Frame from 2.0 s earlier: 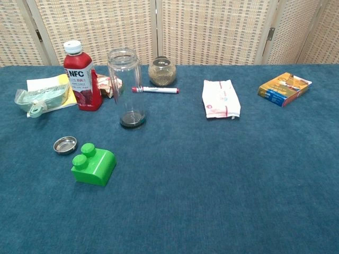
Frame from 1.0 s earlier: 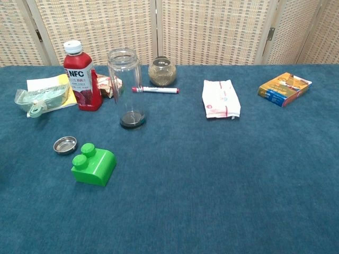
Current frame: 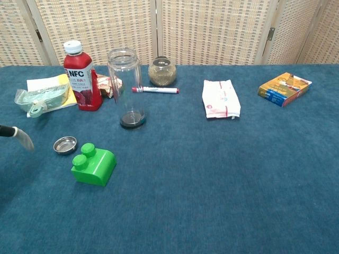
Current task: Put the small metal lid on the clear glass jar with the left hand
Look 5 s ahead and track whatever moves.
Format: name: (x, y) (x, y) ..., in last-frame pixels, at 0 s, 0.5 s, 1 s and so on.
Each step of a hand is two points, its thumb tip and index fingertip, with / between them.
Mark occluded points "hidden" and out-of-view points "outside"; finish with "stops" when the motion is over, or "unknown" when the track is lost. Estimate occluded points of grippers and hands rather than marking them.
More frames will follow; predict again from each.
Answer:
green toy building block: (94, 165) (96, 165) (111, 168) (127, 174) (127, 178) stops
left robot hand: (0, 177)/(32, 150) (29, 187)/(62, 159) (61, 197)/(96, 169) (71, 187)/(103, 161) (53, 139)/(68, 124) (52, 140)/(63, 126) (61, 142)/(70, 131) (64, 144)/(70, 134) (65, 144)/(69, 138) (66, 141)/(66, 140) (65, 141)/(65, 139)

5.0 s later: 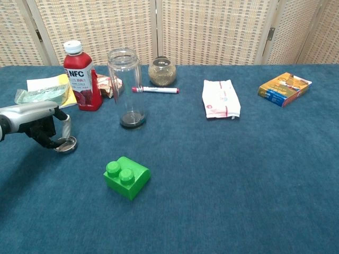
small metal lid: (65, 146) (64, 133) (72, 76) (89, 43) (115, 42) (119, 51) (121, 53) (121, 52) (122, 57) (123, 60) (123, 60)
left robot hand: (65, 141)/(65, 139) (62, 128)/(63, 126) (70, 67)/(71, 66) (89, 31)/(89, 30) (114, 31)/(115, 30) (119, 41)/(119, 40) (118, 45)/(118, 44) (117, 47)/(117, 46) (115, 46)/(117, 45) (113, 46)/(120, 44) (113, 51)/(122, 47)

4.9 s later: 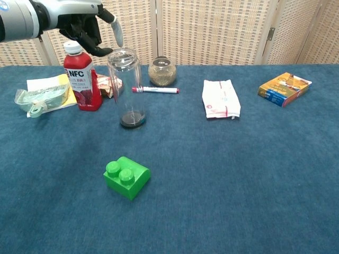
left robot hand: (112, 50)/(120, 46) (118, 56)/(129, 50) (118, 55)/(130, 54) (118, 54)/(131, 57) (117, 53)/(130, 59) (116, 53)/(129, 58) (112, 53)/(124, 57) (109, 54)/(122, 57) (107, 52)/(120, 54) (93, 42)/(106, 34) (27, 50)/(39, 35)

